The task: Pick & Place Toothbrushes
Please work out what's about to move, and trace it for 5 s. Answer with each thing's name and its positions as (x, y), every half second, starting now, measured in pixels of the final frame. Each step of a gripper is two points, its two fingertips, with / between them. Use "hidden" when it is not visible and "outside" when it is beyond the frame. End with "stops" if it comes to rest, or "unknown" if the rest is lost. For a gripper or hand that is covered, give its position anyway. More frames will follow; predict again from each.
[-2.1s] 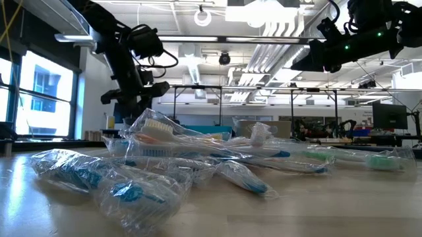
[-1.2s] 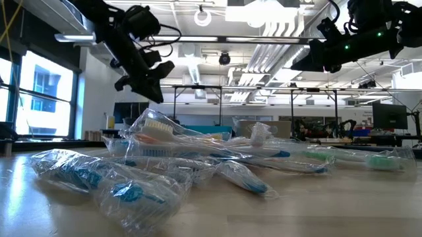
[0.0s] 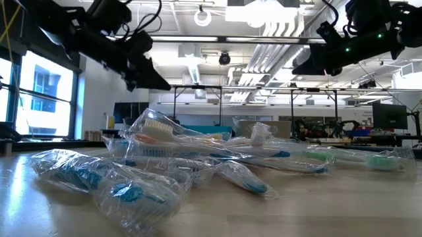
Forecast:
robot's left gripper: (171, 87)/(171, 87) (165, 84)/(165, 84) (150, 82)/(150, 82) (142, 60)/(142, 60) (138, 69)/(138, 69) (138, 69)/(138, 69) (139, 66)/(139, 66) (138, 66)/(138, 66) (141, 75)/(141, 75) (154, 79)/(154, 79) (151, 75)/(151, 75)
robot's right gripper: (292, 73)/(292, 73) (290, 74)/(290, 74) (290, 77)/(290, 77) (288, 78)/(288, 78) (284, 77)/(284, 77) (284, 81)/(284, 81) (284, 79)/(284, 79) (281, 74)/(281, 74) (283, 71)/(283, 71) (291, 80)/(291, 80) (296, 80)/(296, 80)

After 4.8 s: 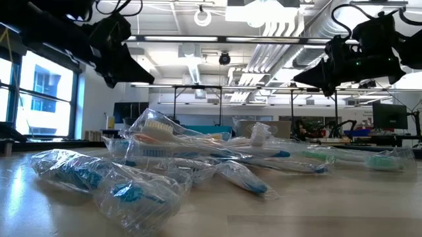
robot's left gripper: (154, 79)/(154, 79) (153, 80)/(153, 80) (169, 78)/(169, 78) (155, 86)/(155, 86) (165, 86)/(165, 85) (175, 102)/(178, 91) (174, 105)/(178, 93) (170, 123)/(176, 114) (174, 133)/(178, 122) (168, 138)/(173, 127) (163, 159)/(169, 151)

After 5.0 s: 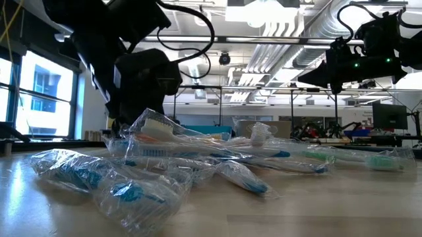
wrapped orange and white toothbrush: (152, 146) (152, 146) (152, 146) (150, 146) (148, 146) (147, 133) (145, 112) (143, 95) (146, 96) (156, 100) (166, 97)
robot's left gripper: (163, 159)/(169, 151) (162, 160)/(168, 151) (162, 160)/(168, 151) (164, 157)/(166, 154) (163, 156)/(164, 154) (169, 143)/(170, 141) (163, 109)/(163, 108) (160, 97)/(160, 95) (164, 98)/(164, 96) (170, 103)/(171, 101) (174, 106)/(175, 105)

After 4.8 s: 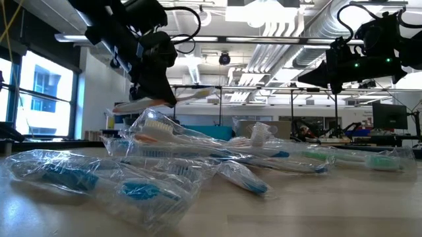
wrapped orange and white toothbrush: (162, 102) (171, 89) (179, 76) (184, 70) (185, 74) (185, 76) (181, 78) (184, 77) (189, 74) (194, 68) (198, 73)
robot's left gripper: (173, 105)/(174, 104) (184, 97)/(185, 96) (195, 68)/(196, 67) (195, 66)/(196, 65) (195, 73)/(195, 72) (192, 77)/(192, 76) (189, 76)/(189, 76) (189, 76)/(189, 76) (196, 69)/(196, 69) (203, 65)/(204, 64) (206, 72)/(207, 71)
robot's right gripper: (298, 80)/(298, 80) (298, 80)/(298, 80) (298, 80)/(298, 80) (298, 80)/(298, 80) (298, 78)/(298, 78) (290, 61)/(290, 61) (257, 63)/(257, 63) (244, 69)/(244, 70) (238, 60)/(240, 65) (235, 57)/(236, 64) (234, 58)/(236, 64)

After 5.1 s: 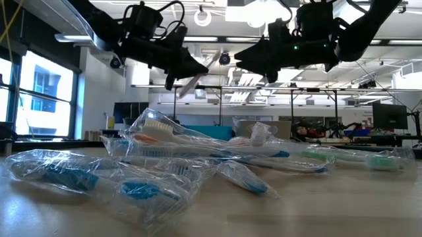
wrapped orange and white toothbrush: (199, 74) (204, 65) (209, 65) (215, 66) (216, 66) (216, 67) (201, 83) (183, 103) (164, 124) (160, 129) hidden
robot's left gripper: (208, 72)/(208, 71) (211, 62)/(212, 62) (215, 65)/(215, 64) (223, 64)/(224, 63) (226, 61)/(226, 60) (225, 65)/(225, 64) (200, 87)/(200, 86) (176, 112)/(177, 111) (166, 119)/(167, 119) (165, 119)/(169, 118) (161, 120)/(171, 117)
robot's right gripper: (234, 58)/(236, 65) (234, 57)/(236, 66) (234, 57)/(236, 66) (234, 56)/(236, 65) (234, 47)/(234, 56) (217, 57)/(219, 66) (235, 70)/(238, 76) (242, 68)/(245, 75) stops

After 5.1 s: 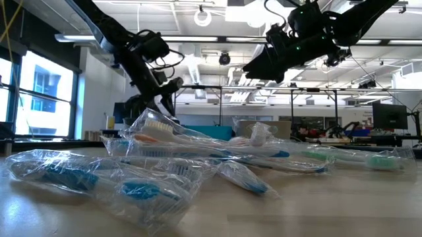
robot's left gripper: (165, 117)/(174, 114) (170, 101)/(178, 98) (171, 102)/(178, 98) (183, 83)/(189, 80) (185, 80)/(187, 79) (187, 80)/(188, 79) (186, 81)/(187, 80) (173, 68)/(174, 67) (174, 60)/(175, 59) stops
robot's right gripper: (243, 70)/(245, 77) (244, 72)/(246, 79) (244, 73)/(247, 79) (246, 77)/(250, 82) (247, 61)/(248, 71) (245, 57)/(245, 65) (250, 56)/(250, 56) (277, 43)/(277, 43) (283, 47)/(283, 47) stops

